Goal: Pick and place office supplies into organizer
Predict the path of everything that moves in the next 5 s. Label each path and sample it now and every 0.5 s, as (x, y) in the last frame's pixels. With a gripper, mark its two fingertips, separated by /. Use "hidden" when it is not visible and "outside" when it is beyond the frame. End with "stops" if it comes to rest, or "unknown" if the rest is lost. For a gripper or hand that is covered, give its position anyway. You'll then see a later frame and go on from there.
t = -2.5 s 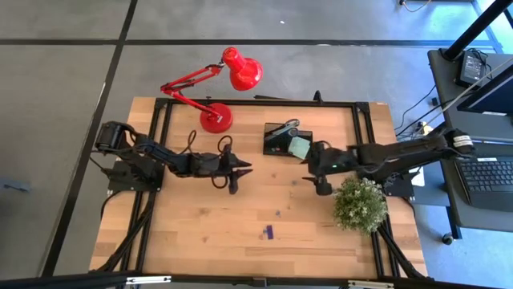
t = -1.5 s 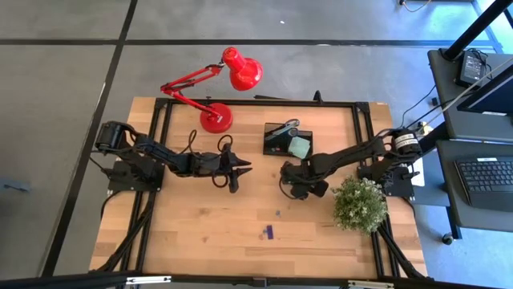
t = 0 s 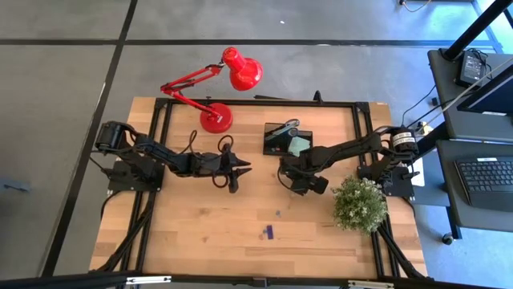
robot's right gripper: (303, 190)/(293, 185) (298, 192)/(289, 186) (299, 190)/(291, 184) (301, 189)/(293, 183) (302, 188)/(294, 182) (301, 187)/(295, 182) (299, 186)/(294, 182) (297, 184)/(295, 183) (278, 164)/(276, 162) (275, 146)/(275, 143) (275, 147)/(274, 144)

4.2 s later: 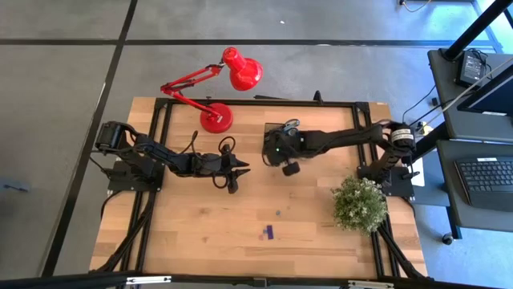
robot's right gripper: (274, 152)/(273, 149) (275, 148)/(274, 146) (275, 148)/(274, 144) (275, 149)/(274, 143) (276, 176)/(271, 170) (273, 179)/(269, 174) (274, 182)/(270, 177) (274, 180)/(269, 176) (279, 180)/(274, 175) stops

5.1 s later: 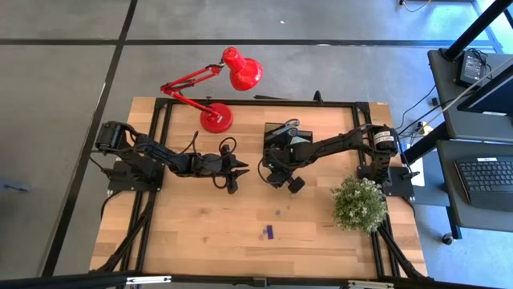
robot's right gripper: (277, 177)/(277, 177) (281, 170)/(280, 169) (295, 174)/(289, 166) (295, 179)/(287, 173) (294, 180)/(287, 175) (296, 182)/(288, 177) (296, 181)/(289, 177) (294, 179)/(291, 177) (288, 174)/(285, 172) (280, 154)/(278, 152) (282, 149)/(281, 146)

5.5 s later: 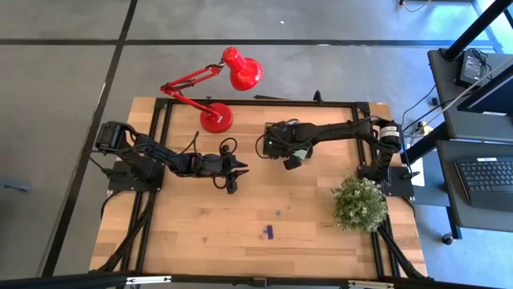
robot's right gripper: (280, 148)/(279, 145) (280, 148)/(279, 144) (282, 161)/(281, 157) (289, 190)/(289, 185) (288, 189)/(290, 185) (289, 197)/(295, 190) (294, 196)/(300, 191) (291, 198)/(297, 193) stops

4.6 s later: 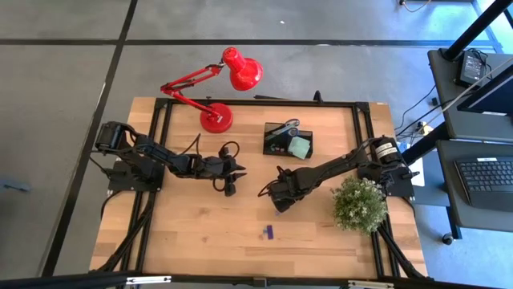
robot's right gripper: (290, 200)/(296, 195) (291, 200)/(295, 197) (291, 198)/(294, 196) (289, 177)/(292, 175) (277, 152)/(279, 150) (277, 145)/(280, 143) (278, 148)/(280, 146) (277, 149)/(281, 145) (273, 168)/(277, 161) (276, 199)/(281, 193) (275, 210)/(280, 204)

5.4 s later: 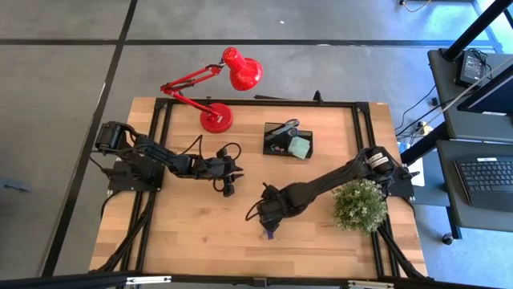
robot's right gripper: (273, 214)/(279, 207) (276, 219)/(281, 213) (275, 218)/(280, 212) (274, 217)/(279, 211) (276, 215)/(279, 211) (276, 212)/(278, 209) (279, 196)/(280, 193) (280, 165)/(281, 163) (273, 146)/(275, 144) stops

